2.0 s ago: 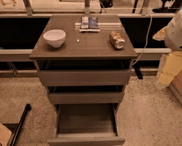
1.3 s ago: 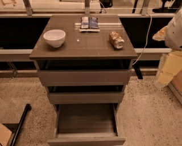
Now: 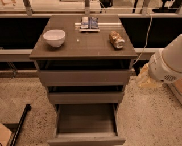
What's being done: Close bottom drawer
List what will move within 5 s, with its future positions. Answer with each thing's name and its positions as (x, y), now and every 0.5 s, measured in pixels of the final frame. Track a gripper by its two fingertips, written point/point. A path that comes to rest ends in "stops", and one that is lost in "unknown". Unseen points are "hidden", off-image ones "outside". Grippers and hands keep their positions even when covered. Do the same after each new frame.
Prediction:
robot gripper with yellow fingers: (138, 85)/(136, 82) (135, 89)/(134, 86) (127, 102)/(126, 99) (123, 110)/(122, 108) (122, 118)/(121, 115) (121, 123)/(120, 120) (119, 126)/(118, 123) (115, 132)/(114, 130) (115, 135)/(115, 133) (116, 138)/(115, 135) (114, 139)/(114, 137)

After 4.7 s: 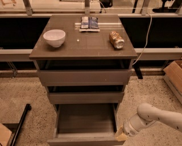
grey bottom drawer: (86, 124) (86, 124) (86, 124) (86, 124) (86, 124) (86, 124) (86, 122) (86, 121) (86, 117) (86, 113) (86, 110)
robot gripper with yellow fingers: (116, 139)/(115, 136) (114, 140)/(113, 137) (112, 141)/(111, 138) (110, 141)/(110, 139) (109, 142)/(109, 140) (109, 143)/(109, 140) (109, 143)/(109, 141) (108, 141)/(108, 139) (108, 139)/(107, 137) (107, 136)/(106, 135) (105, 133)/(105, 131)

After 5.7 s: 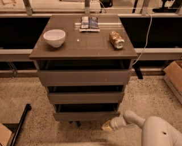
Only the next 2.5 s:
robot gripper with yellow fingers: (103, 129)/(102, 127) (99, 123)/(99, 121) (98, 120)/(98, 118) (98, 120)/(98, 116) (97, 124)/(98, 114) (97, 128)/(99, 113)

